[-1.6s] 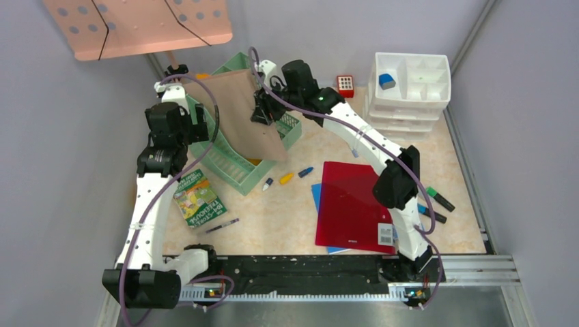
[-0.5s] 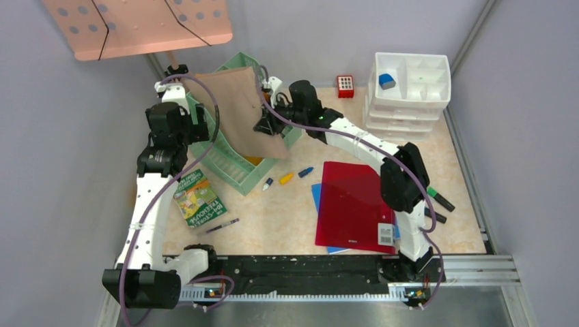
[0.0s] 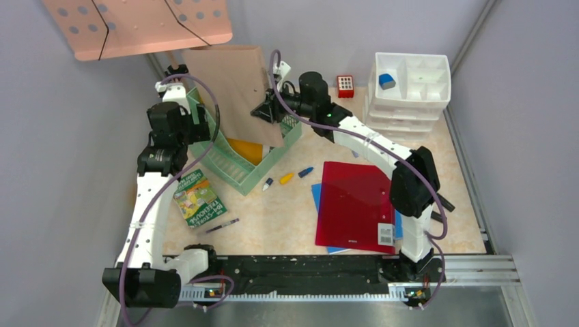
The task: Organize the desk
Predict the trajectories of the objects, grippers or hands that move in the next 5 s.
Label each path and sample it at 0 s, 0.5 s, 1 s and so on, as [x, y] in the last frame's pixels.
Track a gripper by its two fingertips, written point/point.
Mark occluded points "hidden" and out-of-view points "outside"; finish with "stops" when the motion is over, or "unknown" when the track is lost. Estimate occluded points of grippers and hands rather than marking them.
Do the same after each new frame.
brown folder: [233, 96] [236, 105] [240, 113] [242, 114] [243, 114] [243, 114] [243, 114] [244, 113] [246, 112] [249, 111] [254, 111]
robot's left gripper: [171, 129]/[202, 126] [174, 125]/[204, 122] [176, 121]/[206, 117] [175, 105]/[206, 105] [173, 110]/[205, 112] [175, 117]/[206, 119] [163, 122]/[194, 119] [160, 108]/[190, 107] [174, 105]/[191, 109] [184, 107]/[186, 108] [189, 114]/[189, 114]
robot's right gripper: [251, 112]/[254, 108] [248, 108]/[252, 104] [255, 129]/[258, 125] [249, 112]/[258, 99] [247, 109]/[255, 96] [261, 112]/[269, 100] [271, 116]/[281, 104] [280, 120]/[290, 108] [287, 120]/[297, 109] [292, 125]/[302, 115] [288, 119]/[299, 109]

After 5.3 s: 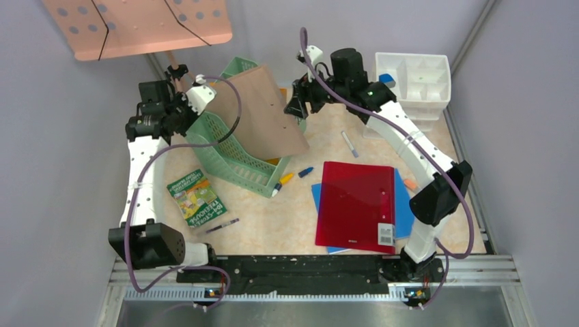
brown folder: [257, 113] [261, 124] [262, 128] stops
green file rack: [247, 130] [248, 137] [249, 140] stops
orange folder: [250, 121] [252, 129] [252, 133] stops
robot's right gripper: [285, 110]/[295, 99] [280, 104]/[291, 93] [279, 109]/[288, 98] [277, 121]/[285, 109] [273, 113]/[282, 98] [270, 116]/[277, 103] [271, 122]/[277, 111] [273, 124]/[280, 111] [271, 126]/[278, 113] [275, 139]/[281, 129] [273, 140]/[277, 134]

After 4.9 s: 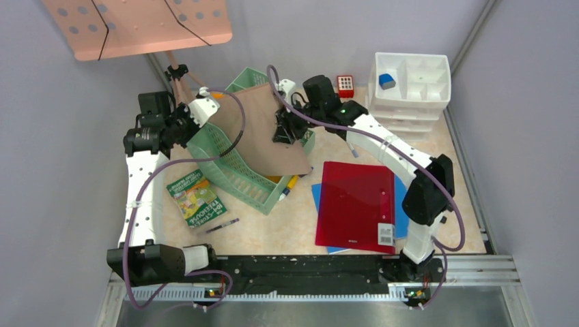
brown folder: [261, 130] [261, 131] [254, 123] [252, 120] [256, 123] [259, 127] [257, 137] [254, 140] [253, 139] [249, 140] [243, 141]
small yellow marker: [292, 182] [292, 182] [294, 183] [296, 184] stops
robot's left gripper: [192, 130]/[192, 130] [192, 130]/[192, 130] [194, 129]/[194, 129] [204, 128]/[204, 128] [206, 128]/[206, 128] [207, 128]/[207, 128] [207, 129]/[207, 129] [207, 129]/[207, 129] [202, 127]/[202, 127] [196, 126]/[196, 126] [190, 124]/[190, 124]
robot's right gripper: [272, 140]/[277, 133] [274, 138]/[277, 135] [269, 121]/[272, 117] [273, 139]/[275, 135] [277, 134]/[279, 130] [281, 142]/[284, 137] [280, 148]/[282, 144] [277, 151]/[283, 141] [274, 138]/[285, 122] [300, 127]/[314, 110] [337, 139]/[355, 124]

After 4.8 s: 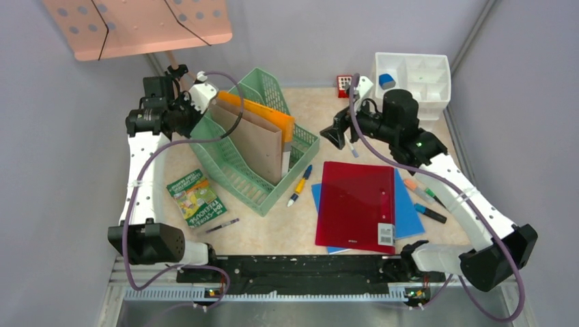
robot's left gripper: [193, 125]/[193, 125] [187, 121]/[187, 121] [159, 98]/[188, 115] [208, 128]/[233, 153] [270, 165]/[281, 192] [311, 190]/[322, 211] [315, 202]/[328, 218] [320, 204]/[333, 218] stops
robot's right gripper: [321, 131]/[337, 114] [372, 158]/[391, 148] [381, 176]/[398, 169] [389, 190]/[404, 185] [390, 195]/[404, 192] [385, 195]/[397, 195] [382, 194]/[394, 196] [382, 189]/[391, 193] [381, 186]/[386, 190] stops

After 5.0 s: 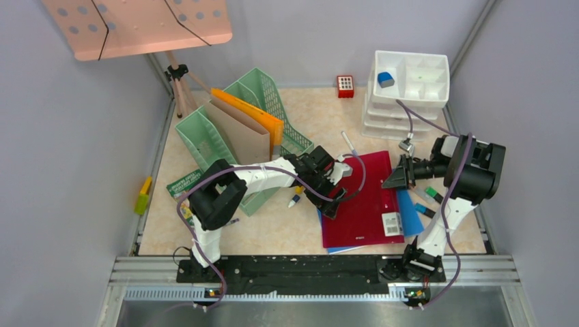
red folder: [359, 201] [359, 201] [360, 200] [361, 193] [366, 159] [367, 114] [327, 75] [280, 81] [266, 92] [261, 99] [256, 101]
robot's left gripper: [321, 204]/[334, 218] [321, 203]/[334, 217] [321, 203]/[334, 217] [319, 200]/[330, 215] [327, 172]/[337, 192] [311, 122]/[328, 148] [238, 79]/[267, 93] [197, 89]/[229, 93] [185, 95]/[218, 96] [173, 93]/[206, 92] [162, 99]/[195, 96]
robot's right gripper: [381, 187]/[383, 189] [380, 189]/[381, 190] [379, 190]/[379, 191] [380, 186]/[380, 186] [388, 162]/[389, 161] [390, 116]/[391, 116] [347, 76]/[348, 74] [302, 84]/[304, 82] [281, 107]/[283, 105] [278, 106]/[280, 104] [275, 119]/[277, 118]

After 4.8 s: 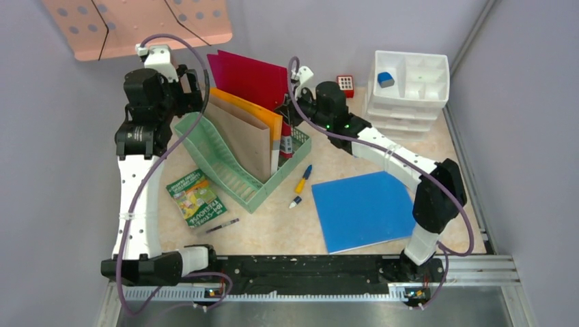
red folder: [256, 102] [256, 100] [256, 98] [255, 98] [252, 105] [252, 110] [253, 117] [254, 124] stops
robot's left gripper: [166, 95]/[199, 93] [162, 104]/[193, 101] [176, 112]/[202, 112] [186, 113]/[204, 114] [190, 113]/[207, 115] [190, 113]/[207, 115] [191, 113]/[208, 115] [190, 113]/[208, 116] [180, 116]/[207, 121] [204, 139]/[229, 160] [278, 183]/[282, 213]
robot's right gripper: [273, 111]/[275, 109] [280, 122]/[282, 120] [279, 119]/[281, 117] [274, 109]/[276, 107] [269, 115]/[271, 113] [270, 123]/[272, 121] [274, 128]/[276, 126] [273, 140]/[282, 130] [313, 117]/[331, 103] [375, 147]/[398, 137] [398, 187]/[419, 178]

